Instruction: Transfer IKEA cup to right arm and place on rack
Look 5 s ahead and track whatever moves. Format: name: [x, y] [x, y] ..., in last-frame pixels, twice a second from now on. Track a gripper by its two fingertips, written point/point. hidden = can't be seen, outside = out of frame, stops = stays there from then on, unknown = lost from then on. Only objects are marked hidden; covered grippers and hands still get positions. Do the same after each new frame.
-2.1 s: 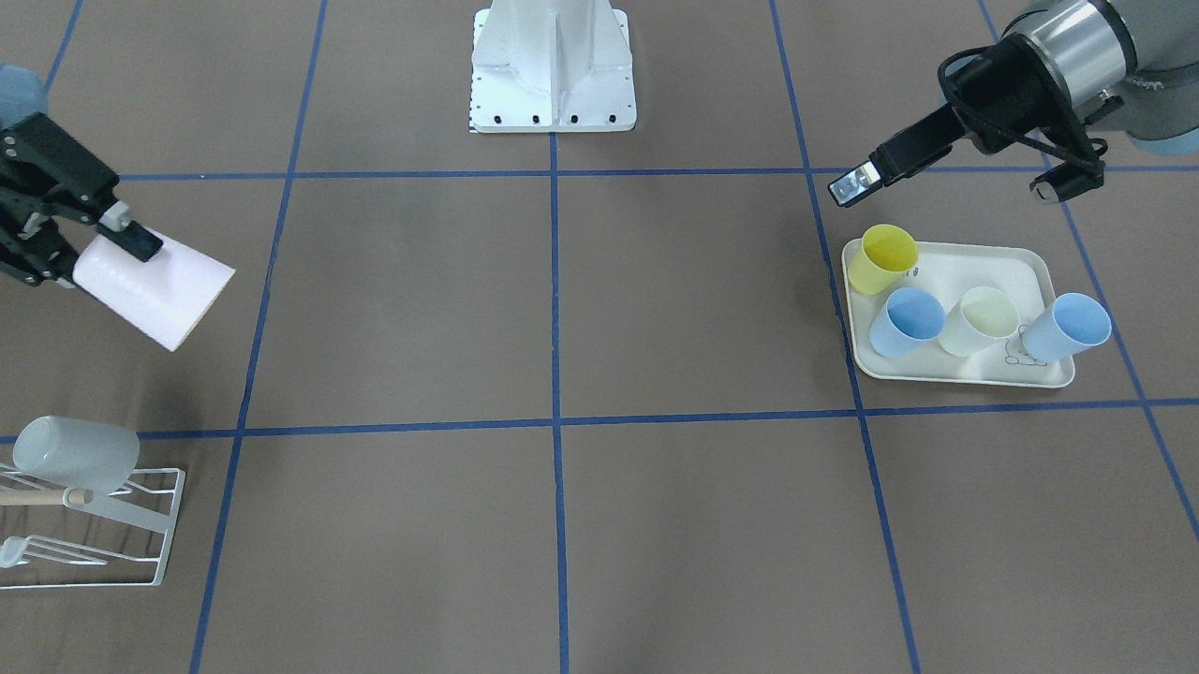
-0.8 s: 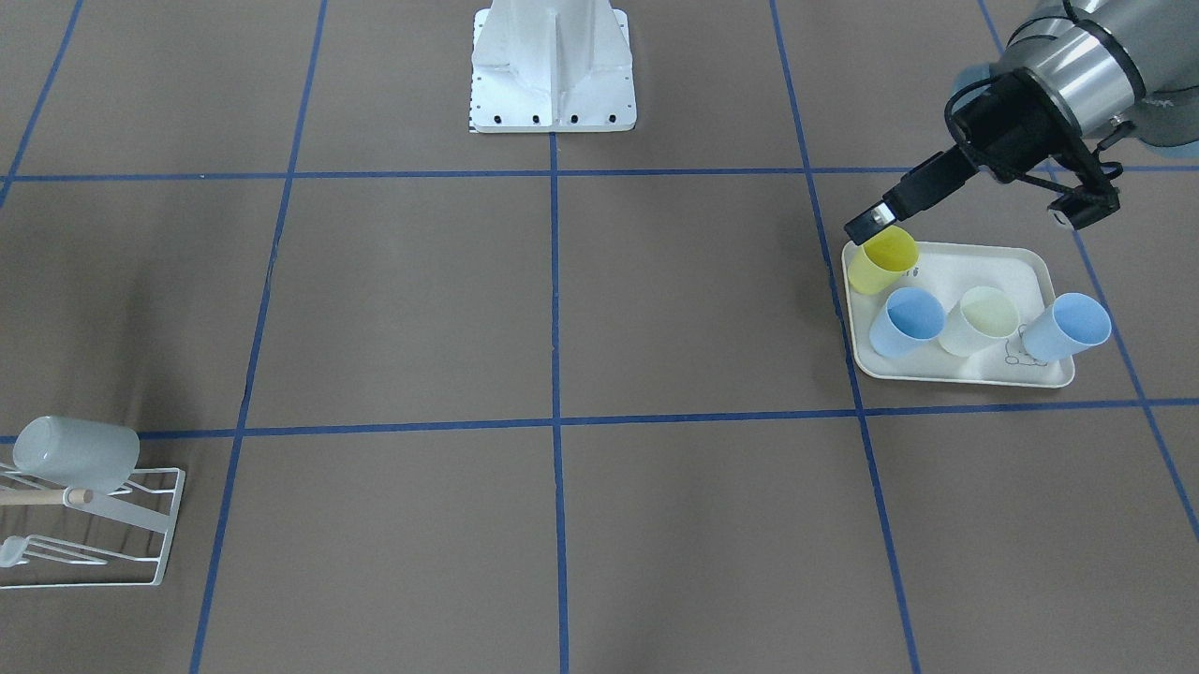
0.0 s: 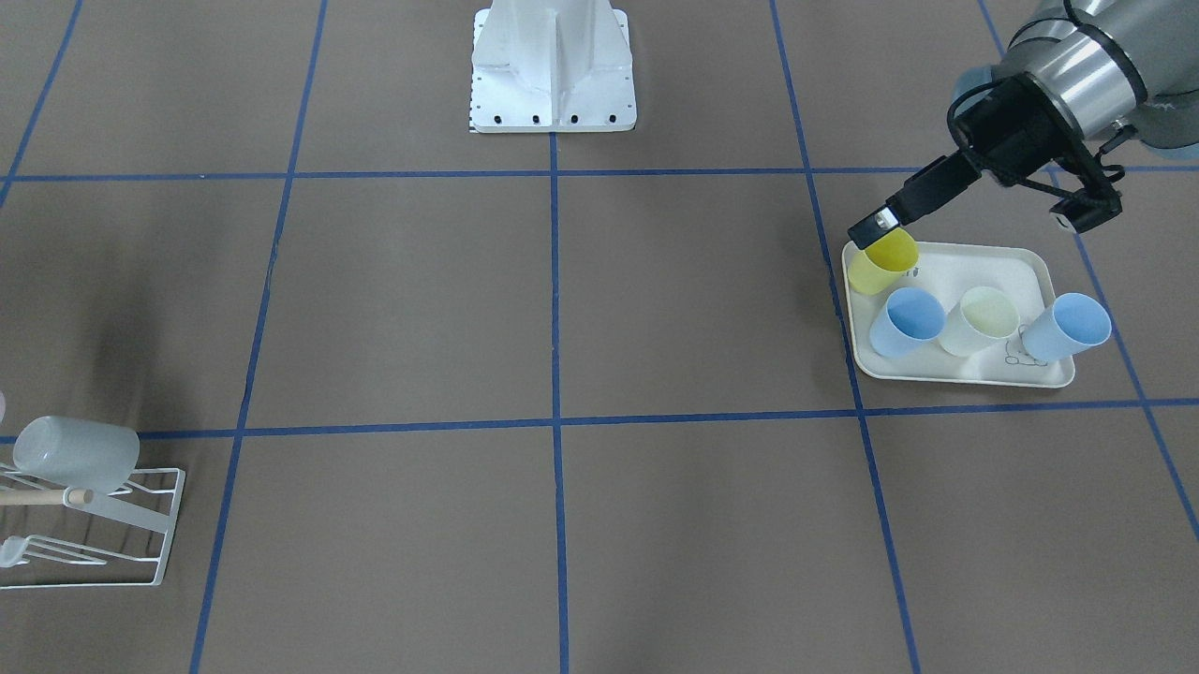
pale pink cup: [0, 404] [0, 419] [0, 434] [0, 440] [0, 442] [0, 442] [0, 446] [0, 449] [6, 452] [12, 455] [17, 456]
grey cup: [77, 453] [79, 453] [82, 453] [82, 453] [82, 453] [82, 453] [85, 453] [88, 453] [94, 452] stops
robot's right gripper: outside outside outside outside outside outside outside outside outside [14, 435]/outside [32, 432]/outside

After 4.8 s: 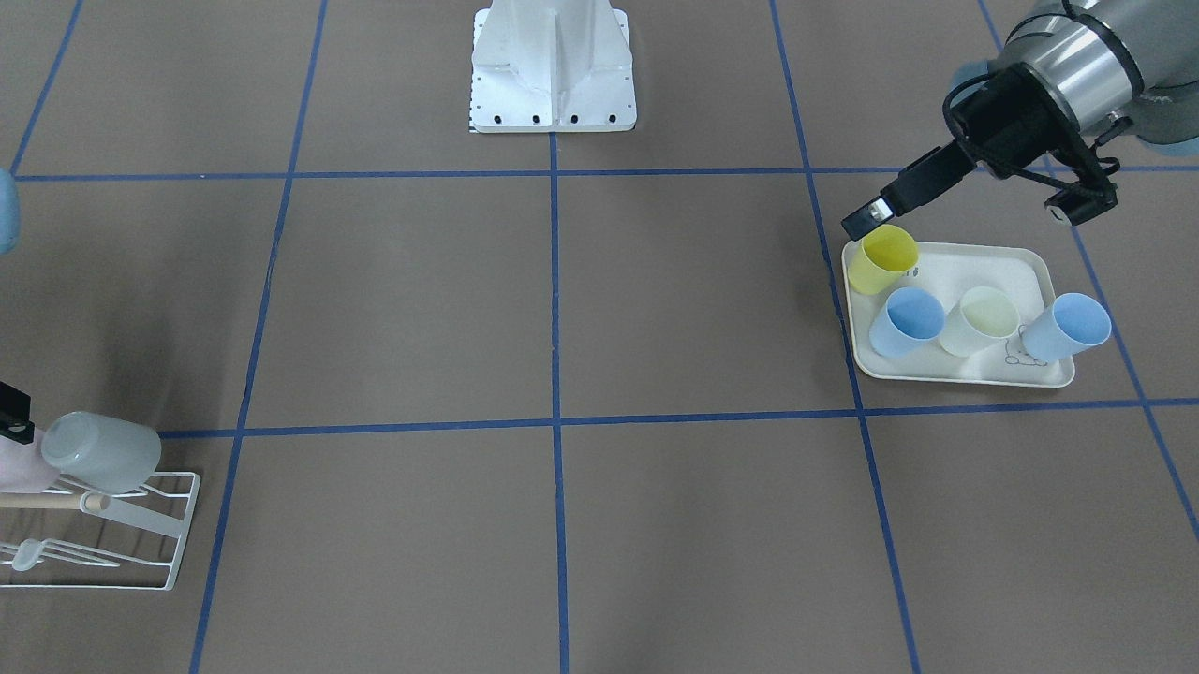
yellow cup: [882, 258] [882, 258] [882, 258] [882, 258] [882, 258] [882, 258] [882, 258] [882, 258] [882, 258] [881, 246] [879, 225]
robot's left gripper: [855, 228]/[847, 233] [864, 229]/[857, 233] [919, 258]/[901, 260] [973, 252]/[935, 256] [943, 213]/[889, 221] [965, 219]/[908, 232] [959, 232]/[906, 246] [947, 243]/[898, 255] [931, 244]/[888, 254] [903, 243]/[889, 246] [900, 217]/[898, 217]
robot's right gripper: [22, 435]/outside [34, 430]/outside [28, 414]/outside [28, 401]/outside [34, 397]/outside [39, 394]/outside [40, 394]/outside [43, 393]/outside [47, 393]/outside stops

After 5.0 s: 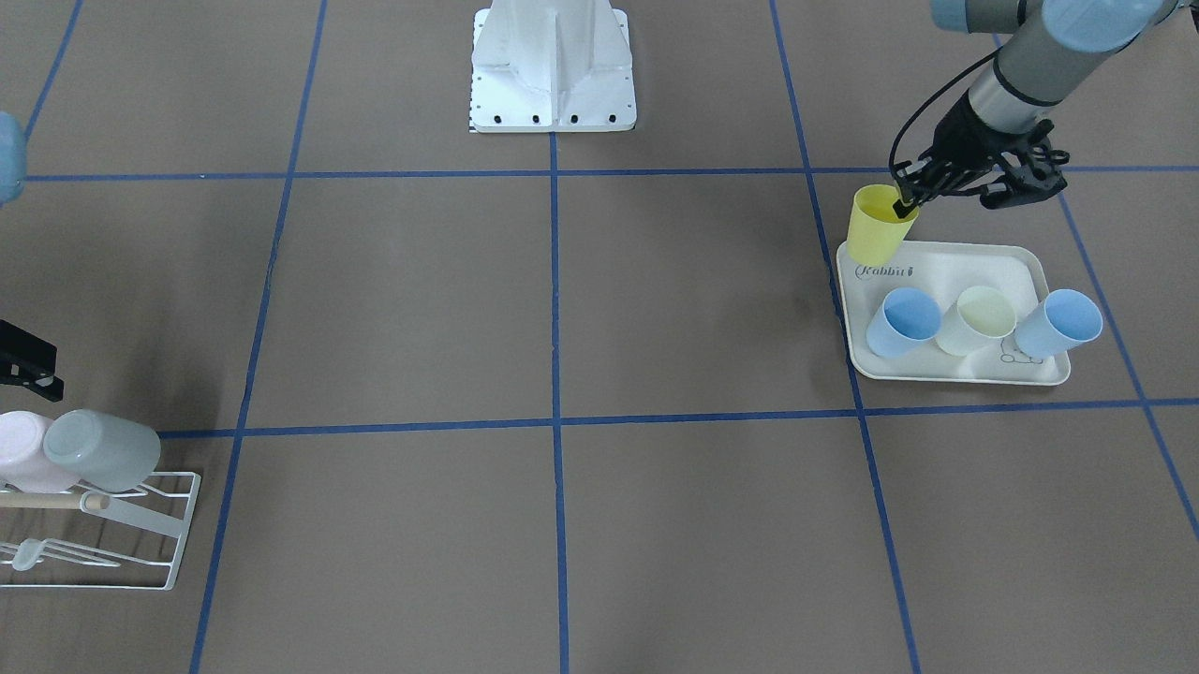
yellow cup: [879, 223] [818, 208] [708, 175] [590, 140] [512, 112] [504, 97] [496, 81] [501, 55] [505, 34] [502, 23] [498, 14]
robot's left gripper: [901, 214]/[899, 214] [845, 195]/[844, 195] [700, 165]/[698, 165] [587, 124]/[584, 124] [523, 92]/[521, 92] [488, 52]/[487, 52] [503, 56]/[503, 57] [522, 36]/[523, 37] outside outside outside
robot's right gripper: [55, 392]/outside [118, 369]/[24, 390] [229, 326]/[146, 345] [309, 274]/[247, 302] [347, 190]/[305, 237] [365, 102]/[339, 169] [371, 35]/[362, 116] outside/[402, 84] outside/[432, 78] outside/[460, 49] outside/[468, 45]

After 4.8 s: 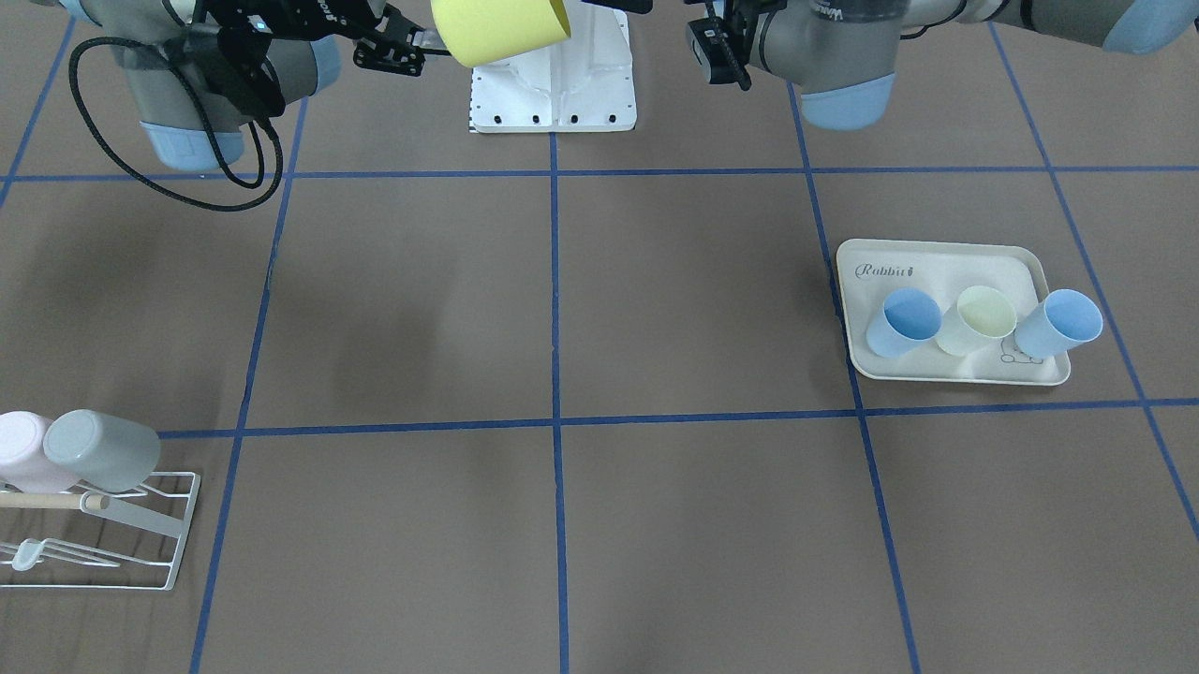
yellow cup: [500, 17] [495, 11] [490, 5] [485, 0] [484, 0] [482, 0] [477, 6] [467, 20] [456, 34] [356, 112] [196, 232]
robot's left gripper: outside outside outside outside outside outside outside outside outside/[620, 32] [723, 97]/[722, 103] [845, 197]/[837, 192]
robot's right gripper: outside/[466, 44] outside/[471, 45] outside/[477, 43] outside/[480, 46] outside/[474, 48] outside/[473, 45] outside/[477, 39] outside/[477, 38] outside/[465, 49] [384, 108]/[386, 165] [186, 207]/[166, 257]

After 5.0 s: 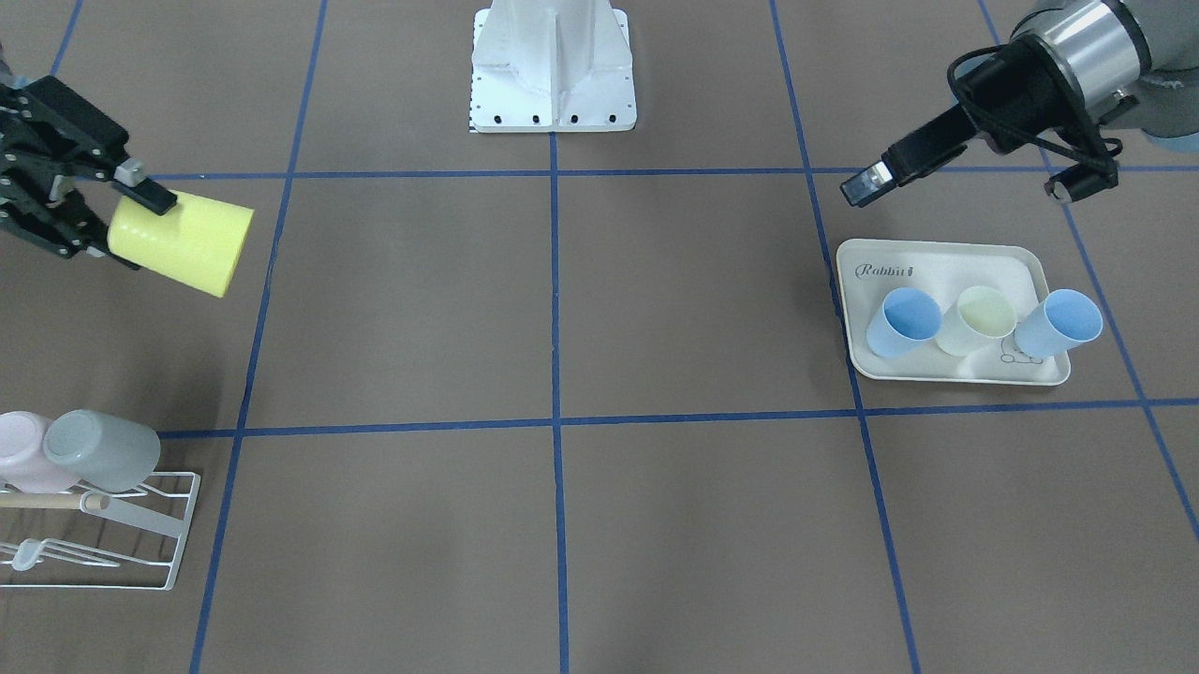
yellow cup: [184, 241] hidden hidden hidden hidden hidden hidden hidden hidden hidden [0, 464]
robot's left gripper: [854, 202]/[846, 199] [921, 247]/[903, 248] [940, 263]/[917, 266] [945, 268]/[921, 272] [949, 269]/[926, 274] [949, 270]/[926, 275] [949, 269]/[927, 274] [950, 269]/[927, 274] [949, 268]/[926, 273] [946, 270]/[922, 276] [972, 281]/[939, 286]
robot's right gripper: [167, 212]/[145, 261] outside outside outside outside outside outside outside outside outside outside

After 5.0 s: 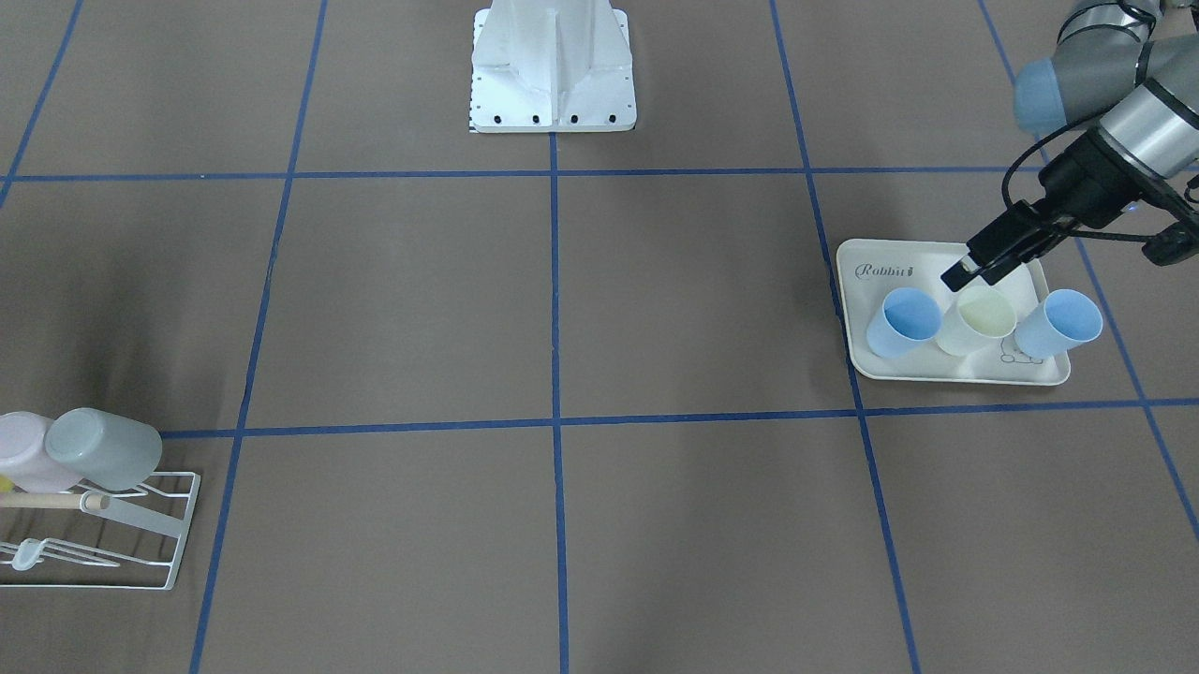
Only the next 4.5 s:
light blue cup: [1058, 324] [1058, 324] [1058, 324] [1058, 324] [1058, 324] [1058, 324] [1058, 324] [1066, 316] [1079, 301] [1112, 269]
robot's left gripper: [980, 281]/[946, 286] [1108, 282]/[1056, 284] [1161, 293]/[1098, 297] [1161, 302]/[1098, 307] [1150, 313]/[1095, 318] [1127, 311]/[1081, 313] [1105, 311]/[1073, 313] [1087, 312]/[1070, 312] [1100, 298]/[1099, 298] [1156, 264]/[1154, 264]
robot's right gripper: outside outside outside outside [0, 311]/outside [5, 303]/outside [8, 302]/outside [10, 303]/outside [22, 305]/outside [35, 305]/outside

